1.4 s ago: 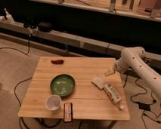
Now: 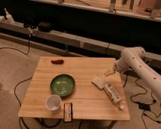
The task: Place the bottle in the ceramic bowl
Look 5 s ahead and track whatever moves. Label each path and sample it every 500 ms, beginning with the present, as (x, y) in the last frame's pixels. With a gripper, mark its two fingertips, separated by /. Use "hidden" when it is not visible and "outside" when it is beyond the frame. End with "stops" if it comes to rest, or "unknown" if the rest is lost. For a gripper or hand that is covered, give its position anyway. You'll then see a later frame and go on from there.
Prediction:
clear plastic bottle with label: (113, 95) (113, 95) (113, 95) (113, 95) (113, 95) (113, 95) (114, 94) (114, 94) (108, 91) (102, 84) (92, 79)
white rectangular sponge: (98, 83) (98, 83) (98, 83) (98, 83) (98, 83) (98, 83) (98, 83) (98, 83) (95, 82) (94, 82) (94, 82)
robot's right gripper: (121, 74)/(107, 77) (121, 74)/(107, 77) (121, 74)/(107, 77) (121, 74)/(107, 77) (119, 77)/(105, 81) (124, 87)/(112, 93) (123, 92)/(111, 99) (117, 94)/(111, 96) (110, 93)/(105, 95) (106, 84)/(102, 87) (93, 78)/(89, 80)

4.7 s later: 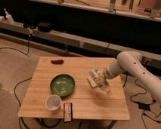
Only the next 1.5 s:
clear plastic bottle with label: (99, 80) (88, 79) (76, 78) (66, 77)
robot's right gripper: (102, 81)/(98, 84) (87, 75)/(84, 78) (76, 74)/(73, 78) (70, 74)/(64, 85)

